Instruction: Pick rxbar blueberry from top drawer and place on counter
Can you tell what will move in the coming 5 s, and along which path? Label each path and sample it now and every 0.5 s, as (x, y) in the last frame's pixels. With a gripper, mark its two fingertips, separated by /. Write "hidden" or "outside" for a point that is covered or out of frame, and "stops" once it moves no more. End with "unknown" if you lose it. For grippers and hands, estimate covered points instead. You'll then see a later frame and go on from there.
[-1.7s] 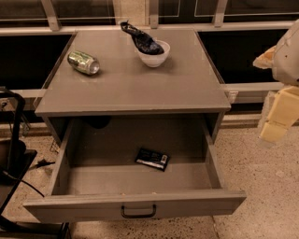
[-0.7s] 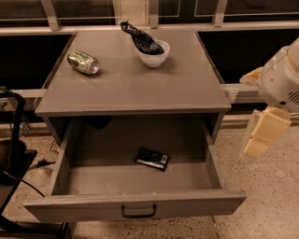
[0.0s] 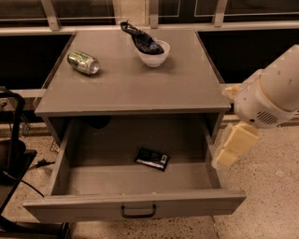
black cart: (14, 169) (14, 165) (13, 161) (13, 159) stops
robot gripper with yellow fingers: (217, 167)/(223, 93) (203, 171)/(214, 100) (189, 174)/(204, 107) (173, 178)/(192, 114) (160, 174)/(178, 123) (153, 170)/(169, 131) (149, 170)/(165, 137) (146, 171)/(162, 139) (143, 172)/(159, 141) (139, 171)/(155, 143) (139, 169)/(153, 144)

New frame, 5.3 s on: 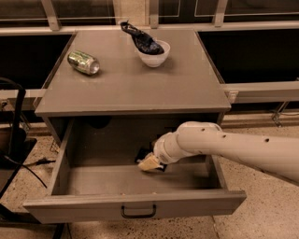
dark blue rxbar: (152, 159) (152, 159) (152, 159) (152, 160) (152, 159) (152, 157) (151, 153) (152, 149) (156, 147) (159, 147) (164, 139)
robot gripper with yellow fingers: (140, 167)/(152, 144) (141, 167)/(152, 146) (143, 167)/(151, 148) (143, 166)/(150, 150) (143, 164)/(151, 149) (144, 163)/(151, 147) (143, 159)/(151, 143) (144, 155)/(151, 139) (147, 154)/(153, 138) (152, 154)/(155, 137) (156, 144)/(158, 127)

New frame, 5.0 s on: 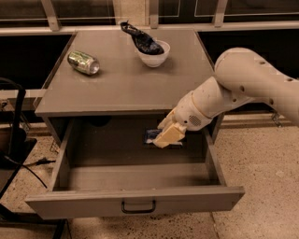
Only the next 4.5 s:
dark blue rxbar: (164, 139) (163, 131) (164, 118) (163, 104) (159, 96) (155, 94) (151, 93) stops
robot gripper with yellow fingers: (156, 144)/(158, 127) (155, 137)/(158, 120) (156, 123)/(159, 108) (155, 110)/(158, 94) (152, 101)/(155, 86) (147, 99)/(151, 84) (144, 98)/(148, 84) stops

